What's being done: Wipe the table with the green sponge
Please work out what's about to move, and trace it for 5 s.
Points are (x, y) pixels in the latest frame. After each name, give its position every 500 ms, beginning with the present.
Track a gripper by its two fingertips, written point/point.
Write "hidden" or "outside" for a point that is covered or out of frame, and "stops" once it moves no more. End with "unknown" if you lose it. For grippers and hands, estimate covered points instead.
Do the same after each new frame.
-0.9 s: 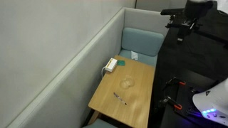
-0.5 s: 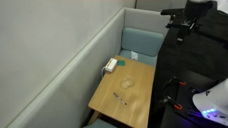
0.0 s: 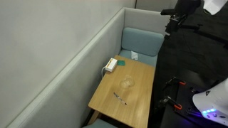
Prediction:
gripper: (173, 31)/(166, 38) (155, 34)/(148, 38) (151, 37)/(143, 41) (148, 39)/(140, 43) (140, 47)/(133, 50) (134, 52)/(127, 54) (131, 54)/(125, 56) (128, 57)/(122, 58) (127, 60)/(120, 62) (126, 62)/(120, 64) (123, 63)/(121, 64)

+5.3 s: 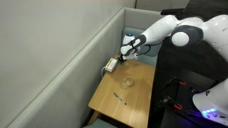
green sponge: (121, 62) (125, 67) (136, 72) (141, 72) (134, 67) (142, 68) (146, 68) (146, 67) (139, 65) (131, 64) (125, 63)
gripper: (122, 63)/(121, 64) (126, 68)/(126, 68) (139, 73)/(138, 73) (142, 72)/(142, 73) (136, 68)/(136, 68) (142, 69)/(142, 69) (151, 68)/(150, 68) (148, 67)/(147, 67) (142, 66)/(142, 66) (132, 65)/(131, 65) (127, 63)/(126, 63)

